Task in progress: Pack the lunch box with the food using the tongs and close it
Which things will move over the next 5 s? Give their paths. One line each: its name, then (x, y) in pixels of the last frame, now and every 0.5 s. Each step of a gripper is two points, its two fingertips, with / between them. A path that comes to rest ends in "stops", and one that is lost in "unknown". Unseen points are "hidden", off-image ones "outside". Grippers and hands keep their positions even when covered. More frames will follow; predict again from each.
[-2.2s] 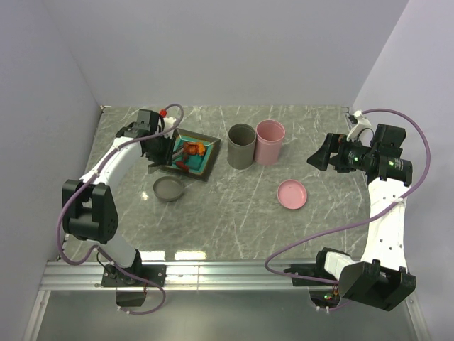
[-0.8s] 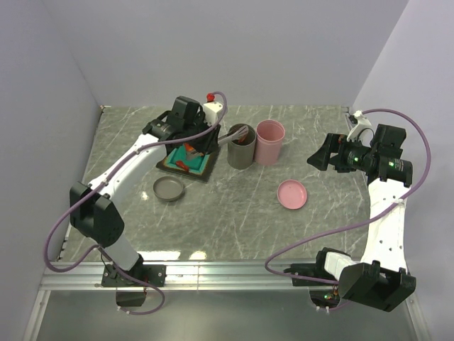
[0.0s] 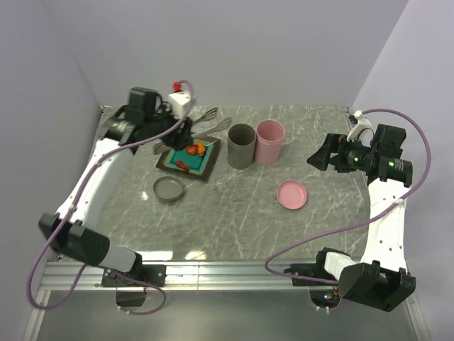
metal tongs: (189, 134) (161, 166) (152, 171) (149, 167) (152, 168) (156, 168) (159, 167) (160, 167) (158, 169) (157, 167) (169, 148)
red sausage: (182, 166) (182, 166) (182, 166) (182, 166) (182, 166) (183, 165) (183, 163) (183, 162) (182, 161) (180, 159) (197, 135)
robot's left gripper: (183, 133)/(193, 143) (155, 166)/(163, 175) (145, 169)/(153, 179) (143, 164)/(152, 174) (146, 166)/(154, 177) (150, 166)/(158, 176) (153, 163)/(161, 172) (150, 167)/(158, 174) (152, 171)/(158, 176) (152, 170)/(157, 174) (163, 146)/(168, 149)

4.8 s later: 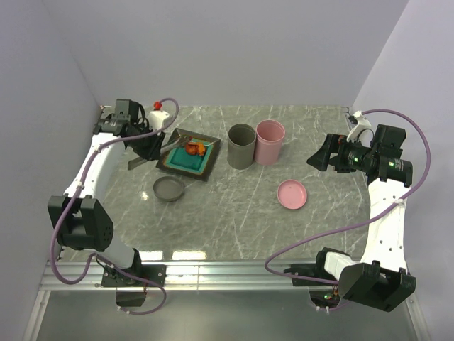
metal tongs: (159, 152) (191, 138) (212, 133) (211, 137) (188, 133) (177, 156) (176, 170) (175, 164) (170, 157) (175, 153) (177, 156)
red sausage: (185, 139) (222, 126) (245, 120) hidden hidden hidden hidden hidden hidden hidden hidden
robot's left gripper: (155, 154)/(160, 158) (196, 128)/(201, 133) (208, 136)/(212, 140) (205, 138)/(213, 145) (182, 135)/(191, 141) (170, 162)/(179, 164) (173, 176)/(181, 176) (171, 169)/(179, 168) (163, 160)/(172, 159) (170, 158)/(178, 158) (173, 161)/(181, 161)

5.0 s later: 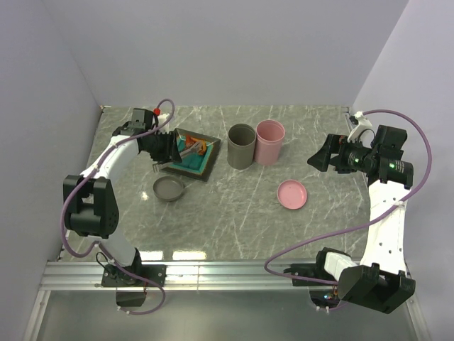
metal tongs: (177, 156) (181, 160) (185, 158) (184, 156) (181, 149) (183, 138) (209, 141) (214, 140) (209, 139) (176, 148) (168, 153)
curved orange food piece: (201, 146) (201, 146) (201, 146) (201, 143) (201, 136) (210, 122) (240, 127) (244, 131) (245, 141) stops
robot's left gripper: (173, 161)/(182, 161) (177, 165)/(185, 165) (180, 165)/(188, 164) (181, 163)/(187, 163) (177, 152)/(182, 153) (181, 139)/(186, 140) (207, 144)/(211, 146) (211, 144)/(216, 146) (204, 138)/(214, 142) (161, 149)/(173, 150) (159, 158)/(171, 159)

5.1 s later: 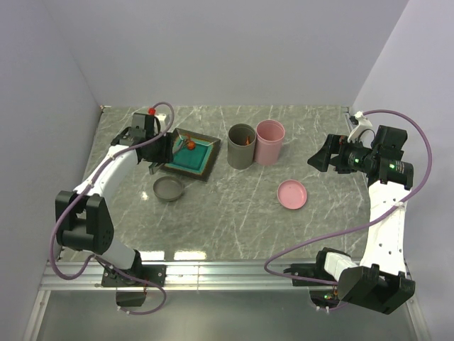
metal tongs: (168, 154) (176, 156) (179, 154) (178, 154) (181, 147) (192, 138) (211, 143) (216, 144) (200, 136) (160, 131) (135, 147)
red-orange chicken drumstick: (190, 144) (189, 142) (189, 141) (188, 141) (195, 131) (213, 118) (235, 126) (242, 134) (243, 141) stops
robot's left gripper: (160, 159)/(173, 160) (170, 162)/(182, 164) (172, 158)/(182, 160) (172, 159)/(181, 160) (170, 152)/(178, 153) (188, 140)/(196, 143) (210, 145)/(217, 149) (210, 146)/(219, 151) (206, 139)/(216, 144) (149, 136)/(159, 137) (127, 152)/(138, 151)

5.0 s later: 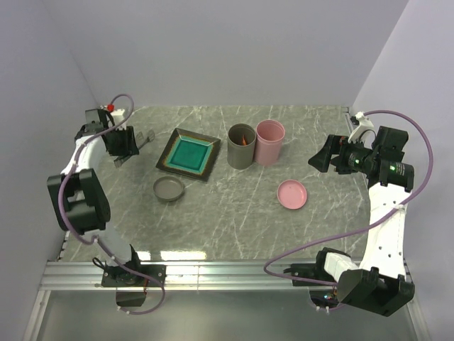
metal tongs: (133, 148) (135, 157) (139, 161) stops
round grey lid: (169, 188) (169, 188) (169, 188) (169, 188) (169, 188) (169, 189) (169, 190) (168, 188) (171, 184) (193, 158) (207, 150)
robot's left gripper: (128, 153)/(138, 152) (128, 164)/(140, 164) (130, 167)/(146, 169) (127, 155)/(148, 157) (136, 147)/(152, 159) (148, 174)/(152, 193) (160, 184)/(158, 201) (160, 195)/(158, 205) (163, 197)/(163, 198) (191, 175)/(191, 176) (207, 159)/(207, 160)
robot's right gripper: (310, 160)/(330, 161) (310, 160)/(330, 161) (310, 160)/(330, 161) (310, 160)/(330, 161) (309, 162)/(330, 162) (302, 166)/(323, 162) (300, 168)/(320, 163) (300, 168)/(321, 163) (300, 168)/(321, 163) (293, 163)/(312, 156) (277, 145)/(295, 133)

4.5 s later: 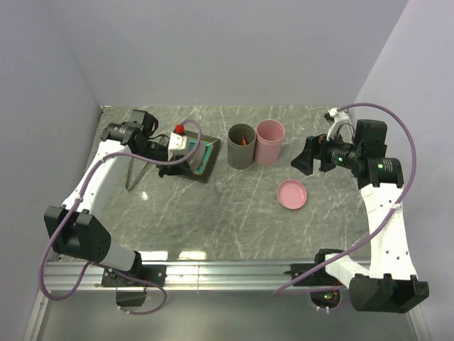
round grey lid: (195, 156) (208, 150) (216, 144) (217, 131) (218, 119) (219, 114) (219, 113) (218, 112) (217, 113) (225, 113) (238, 113)
robot's left gripper: (193, 174)/(193, 174) (207, 160)/(207, 160) (215, 161)/(214, 162) (214, 132)/(214, 132) (211, 113)/(211, 113) (214, 107)/(214, 107) (214, 107)/(214, 107) (215, 107)/(215, 107) (214, 106)/(214, 106) (214, 108)/(207, 102) (189, 108)/(201, 111)
robot's right gripper: (292, 162)/(311, 155) (276, 144)/(293, 131) (270, 136)/(288, 121) (265, 138)/(277, 118) (252, 111)/(253, 101) (236, 115)/(232, 108) (230, 114)/(228, 106) (226, 113)/(225, 105) (222, 107)/(222, 107) (227, 111)/(227, 111) (242, 94)/(242, 94)

